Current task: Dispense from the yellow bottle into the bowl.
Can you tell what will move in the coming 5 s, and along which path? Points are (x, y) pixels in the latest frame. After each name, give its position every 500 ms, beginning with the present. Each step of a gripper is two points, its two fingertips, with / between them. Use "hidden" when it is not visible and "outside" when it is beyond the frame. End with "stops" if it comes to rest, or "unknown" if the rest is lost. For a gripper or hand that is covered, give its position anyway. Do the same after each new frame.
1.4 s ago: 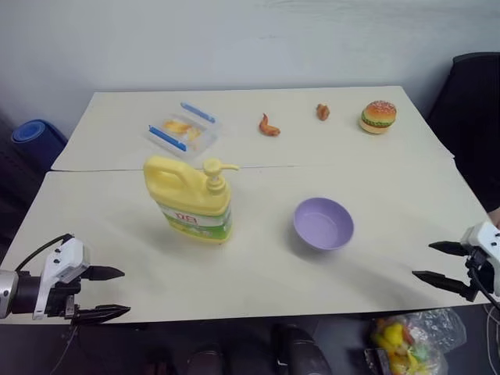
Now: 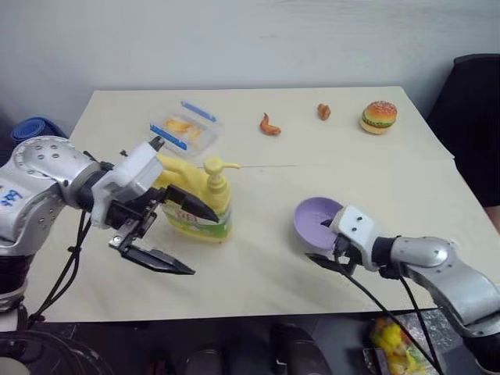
purple bowl: (323, 224) (324, 223) (331, 220) (301, 196) (270, 173) (262, 164) (259, 162) (258, 164) (260, 166) (260, 170) (273, 187)
left gripper: (219, 220)/(195, 273) (229, 214)/(207, 262) (232, 204)/(215, 251) (228, 172)/(219, 197) (224, 140)/(223, 144) (226, 149)/(225, 153) (230, 153)/(229, 157) (228, 156)/(227, 160) (230, 153)/(228, 157) (230, 156)/(228, 161) (203, 158)/(199, 179)
right gripper: (320, 223)/(305, 254) (314, 232)/(304, 252) (315, 236)/(309, 241) (294, 213)/(287, 223) (273, 191)/(266, 205) (268, 183)/(261, 198) (266, 181)/(259, 198) (266, 184)/(259, 199) (268, 184)/(261, 199) (267, 189)/(260, 205) (290, 194)/(282, 218)

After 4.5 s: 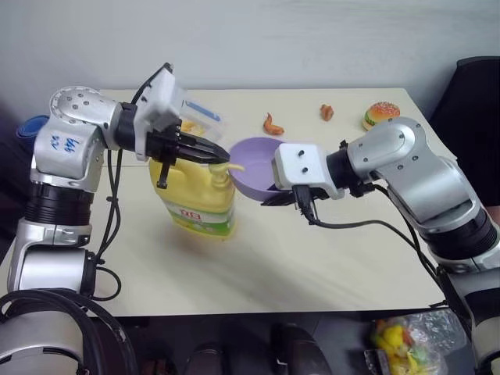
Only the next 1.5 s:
purple bowl: (260, 170) (273, 187) (285, 205) (295, 219)
left gripper: (230, 156)/(228, 161) (203, 158)/(199, 179) (176, 161)/(169, 198) (134, 171)/(129, 218)
right gripper: (267, 189)/(260, 205) (290, 194)/(282, 218) (312, 200)/(303, 230) (368, 199)/(359, 238)

